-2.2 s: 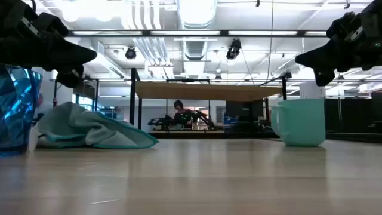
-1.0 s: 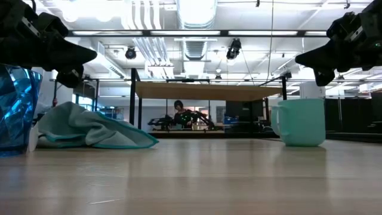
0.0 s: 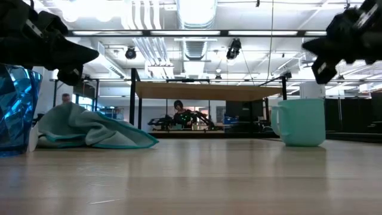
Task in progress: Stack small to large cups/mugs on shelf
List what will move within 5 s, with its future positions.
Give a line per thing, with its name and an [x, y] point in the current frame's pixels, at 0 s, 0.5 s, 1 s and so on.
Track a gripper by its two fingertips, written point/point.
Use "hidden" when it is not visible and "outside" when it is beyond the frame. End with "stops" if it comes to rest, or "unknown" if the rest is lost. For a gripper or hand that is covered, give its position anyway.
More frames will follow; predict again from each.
mint green mug: [300, 122] [300, 122] [300, 122] [300, 122] [300, 122] [300, 122] [293, 115] [276, 96] [258, 78] [241, 60] [235, 58]
robot's left gripper: [95, 56]/[95, 56] [88, 16]/[88, 16] outside outside outside outside outside outside outside outside outside
robot's right gripper: [303, 44]/[303, 44] [302, 22]/[302, 22] [287, 49]/[287, 49] [307, 68]/[307, 68] [304, 88]/[304, 89] [307, 90]/[307, 91] [294, 98]/[295, 100] [300, 104]/[300, 105] [275, 78]/[275, 78] [233, 27]/[233, 27] [239, 51]/[239, 51]

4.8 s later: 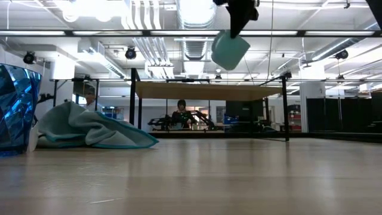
mint green mug: [230, 50] [240, 67] [242, 69] [244, 70] [245, 70] [246, 70] [241, 63] [238, 59] [241, 65] stops
robot's right gripper: [234, 40]/[234, 40] [242, 56]/[242, 56] [243, 56]/[243, 56] [247, 61]/[247, 61] [249, 60]/[249, 60] [249, 60]/[249, 60] [243, 51]/[243, 51] [242, 48]/[242, 48] [244, 55]/[244, 55] [243, 51]/[243, 51] [243, 52]/[243, 52]

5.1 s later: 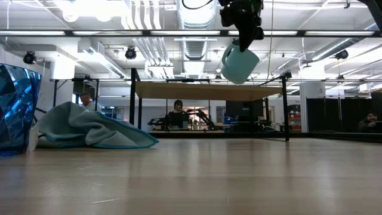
robot's right gripper: [243, 51]/[243, 51] [243, 51]/[243, 51] [244, 53]/[244, 53] [244, 53]/[244, 53] [244, 54]/[244, 54] [248, 57]/[248, 57] [250, 49]/[250, 49] stops

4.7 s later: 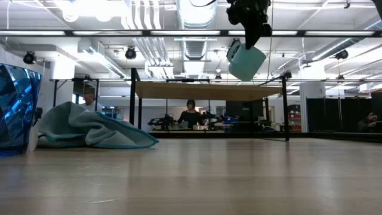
mint green mug: [246, 62] [242, 66] [238, 70] [238, 70] [238, 70] [238, 70] [240, 71] [244, 71] [248, 72] stops
robot's right gripper: [249, 49]/[249, 49] [249, 50]/[249, 50] [249, 50]/[251, 52] [250, 51]/[250, 51] [241, 48]/[241, 48] [214, 53]/[214, 53] [215, 60]/[215, 60] [228, 63]/[228, 63] [233, 64]/[233, 64] [222, 31]/[222, 31] outside

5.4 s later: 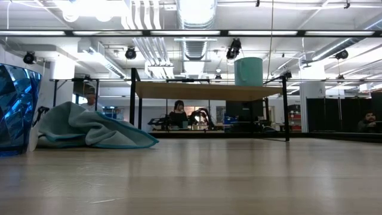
robot's left gripper: outside outside outside outside outside [43, 14]/[43, 14] [39, 49]/[39, 49] outside [49, 45]/[49, 45] [4, 52]/[1, 48] [28, 72]/[22, 65]

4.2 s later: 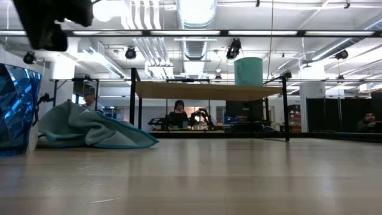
blue faceted translucent cup: [7, 110] [7, 110] [7, 110] [8, 110] [9, 109] [10, 109] [36, 76] [98, 8] [157, 1] [190, 7] [191, 50]
robot's left gripper: [33, 44]/[33, 44] [9, 58]/[3, 49] [31, 79]/[25, 72] [38, 82]/[32, 75] [31, 81]/[22, 74] [21, 92]/[12, 87] [24, 76]/[24, 76] outside outside [173, 3]/[173, 3] [179, 43]/[179, 43]

